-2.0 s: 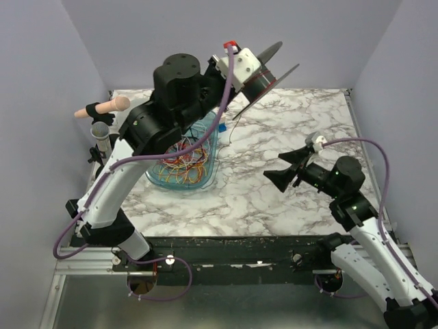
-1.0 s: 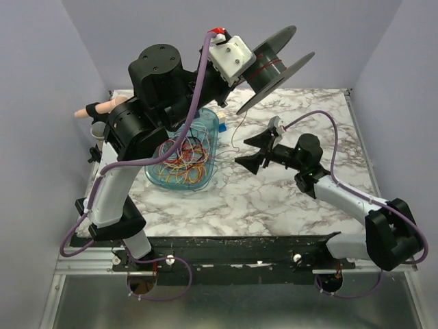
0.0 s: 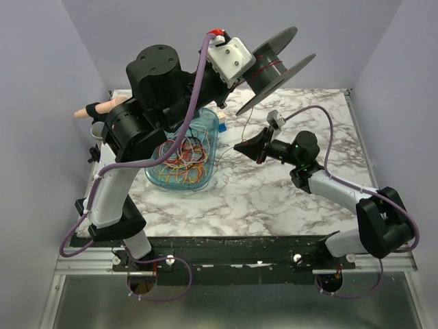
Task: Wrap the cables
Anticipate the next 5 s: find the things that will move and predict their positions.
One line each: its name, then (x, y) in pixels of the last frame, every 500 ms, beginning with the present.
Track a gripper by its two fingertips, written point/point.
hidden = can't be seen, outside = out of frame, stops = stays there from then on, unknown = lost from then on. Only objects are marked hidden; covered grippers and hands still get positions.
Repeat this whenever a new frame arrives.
dark grey spool: (267, 71) (257, 136) (231, 156) (242, 134) (248, 113) (247, 94) (251, 94) (260, 101) (264, 128) (270, 156) (269, 174)
thin red wire: (247, 121) (270, 135) (257, 149) (243, 149) (247, 120) (245, 94) (249, 92) (255, 99) (259, 125) (266, 152) (266, 172)
robot's left gripper: (246, 67)/(246, 67) (244, 126)/(244, 126) (226, 144)/(226, 144) (235, 126)/(235, 126) (237, 101)/(237, 101) (232, 90)/(232, 90) (234, 87)/(234, 87) (244, 93)/(244, 93) (245, 116)/(245, 116) (258, 141)/(258, 141) (258, 165)/(258, 165)
robot's right gripper: (235, 146)/(235, 146) (274, 125)/(274, 125) (278, 144)/(278, 144) (255, 155)/(255, 155) (224, 147)/(224, 147) (221, 147)/(223, 145) (233, 171)/(243, 159) (244, 160)/(254, 143) (262, 182)/(270, 162) (292, 143)/(314, 127) (288, 153)/(307, 145)

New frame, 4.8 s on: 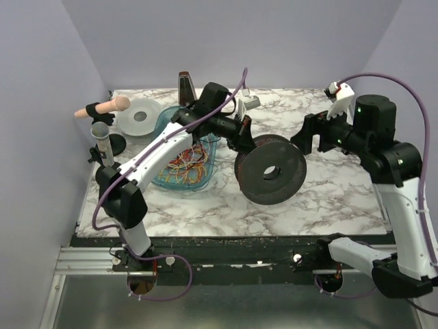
dark grey spool: (270, 169) (268, 180) (267, 182) (268, 177) (270, 175) (275, 179) (275, 179) (276, 178) (276, 174) stops
thin red wire: (267, 167) (265, 178) hidden hidden hidden hidden hidden hidden hidden hidden hidden
robot's left gripper: (259, 154)/(259, 154) (258, 171)/(258, 171) (257, 171)/(257, 171) (258, 166)/(259, 167) (256, 158)/(261, 160) (254, 145)/(261, 149) (249, 130)/(256, 135) (242, 189)/(246, 194) (250, 184)/(254, 189) (247, 166)/(252, 170) (222, 147)/(232, 159)
robot's right gripper: (291, 139)/(313, 130) (285, 159)/(302, 152) (284, 165)/(298, 162) (267, 171)/(279, 168) (261, 172)/(269, 171) (263, 176)/(270, 175) (275, 152)/(287, 151) (288, 164)/(300, 165) (292, 170)/(302, 172) (292, 170)/(303, 173) (305, 156)/(327, 160)

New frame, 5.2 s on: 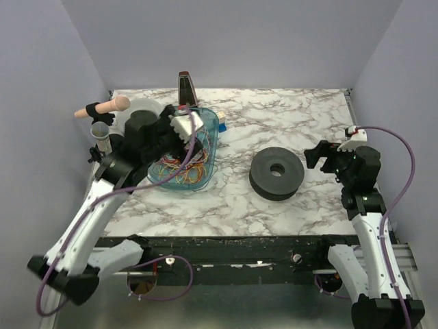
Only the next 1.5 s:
robot's left gripper: (182, 124)/(200, 147) (144, 167)/(169, 170) (131, 169)/(155, 164) (126, 171)/(150, 163)
robot's right gripper: (306, 151)/(329, 152) (301, 162)/(323, 159) (301, 168)/(324, 165) (301, 167)/(324, 165)

